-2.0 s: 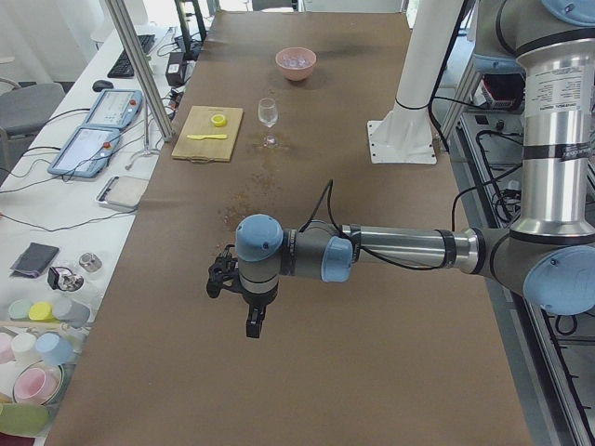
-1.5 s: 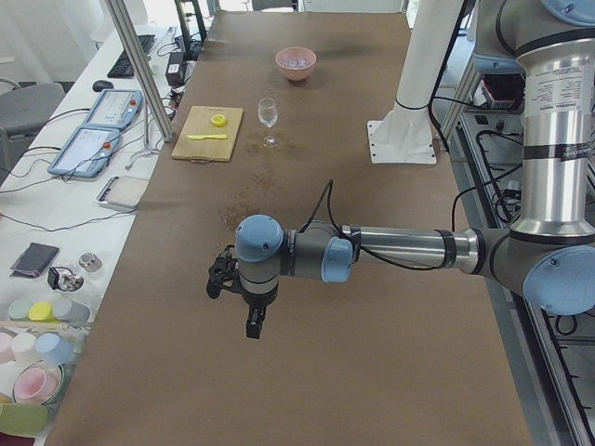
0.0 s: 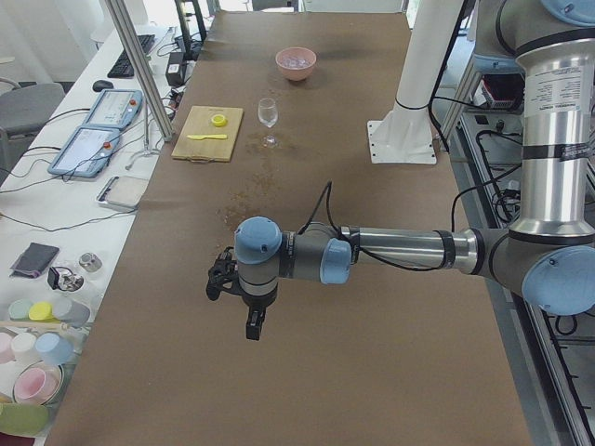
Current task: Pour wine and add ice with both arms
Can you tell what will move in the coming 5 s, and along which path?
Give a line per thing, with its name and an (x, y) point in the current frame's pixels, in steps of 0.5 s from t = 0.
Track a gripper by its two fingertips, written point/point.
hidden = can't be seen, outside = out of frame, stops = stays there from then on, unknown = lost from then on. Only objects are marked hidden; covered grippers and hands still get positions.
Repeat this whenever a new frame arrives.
robot's left gripper: (254, 334)/(263, 300) (227, 317)/(242, 285) (202, 273)/(219, 246) (194, 232)/(205, 205) (198, 236)/(200, 211) (210, 246)/(206, 222) (217, 263)/(210, 240) (218, 269)/(209, 247) (214, 265)/(206, 243) (215, 266)/(207, 245) (218, 269)/(211, 248)

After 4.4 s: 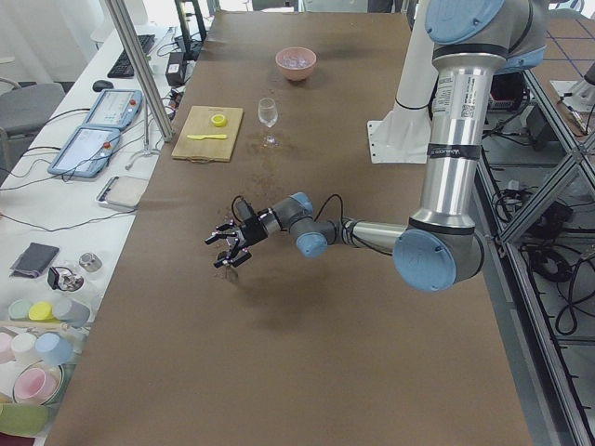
robot's left gripper: (214, 266)/(206, 244) (217, 267)/(209, 247) (223, 271)/(216, 250) (227, 277)/(220, 257) (228, 277)/(221, 258) (226, 279)/(221, 261) (225, 279)/(221, 265) (226, 278)/(222, 265) (226, 276)/(223, 266) (225, 273)/(223, 266) (225, 271)/(223, 265)

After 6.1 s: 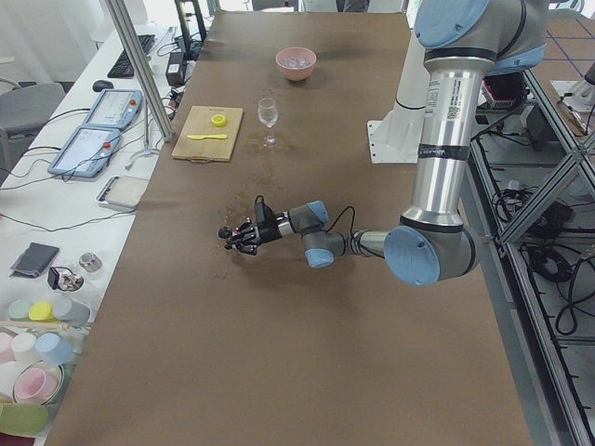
steel jigger: (229, 242) (236, 208) (244, 181) (255, 163) hidden hidden hidden hidden hidden hidden (275, 112)
robot's left gripper: (226, 238)/(226, 233) (230, 211)/(231, 206) (243, 182)/(246, 178) (255, 168)/(259, 164) (255, 161)/(260, 159) (253, 138)/(259, 137) (260, 122)/(265, 120) (267, 121)/(272, 120) (270, 119)/(275, 117) (273, 118)/(278, 117) (276, 119)/(281, 118)

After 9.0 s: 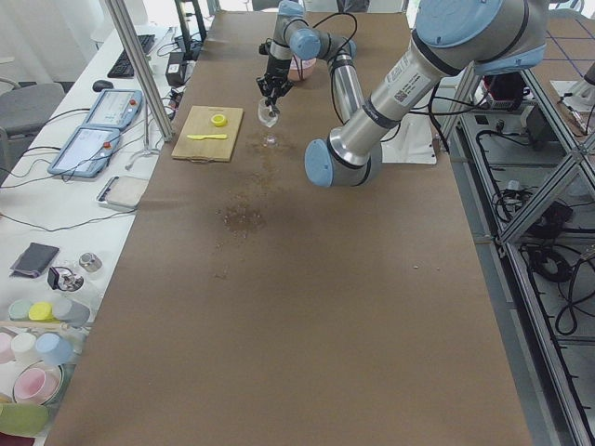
steel jigger: (271, 106) (271, 108) (271, 109) (269, 106) (266, 103) (254, 98) (237, 108) (221, 126) (210, 158) (213, 178) (215, 198)
robot's left gripper: (268, 108)/(273, 108) (265, 110)/(270, 110) (268, 111)/(272, 112) (271, 111)/(275, 112) (265, 104)/(269, 104) (245, 96)/(250, 96) (229, 113)/(234, 111) (220, 142)/(224, 138) (209, 169)/(211, 163) (199, 195)/(198, 189) (210, 210)/(208, 205)

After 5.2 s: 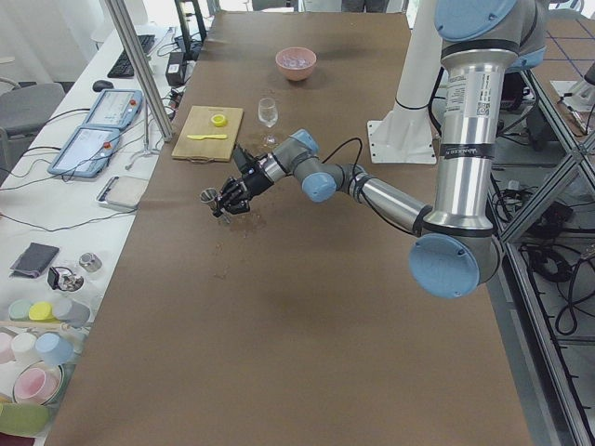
steel jigger: (216, 205) (227, 213) (237, 220) (239, 222) (240, 224) (241, 225) stops
robot's left gripper: (217, 219)/(215, 215) (237, 226)/(235, 222) (237, 228)/(235, 224) (240, 232)/(238, 228) (240, 232)/(238, 228) (240, 234)/(237, 227) (245, 236)/(237, 218) (244, 232)/(237, 214) (245, 225)/(239, 207) (248, 214)/(243, 195) (250, 212)/(249, 194)

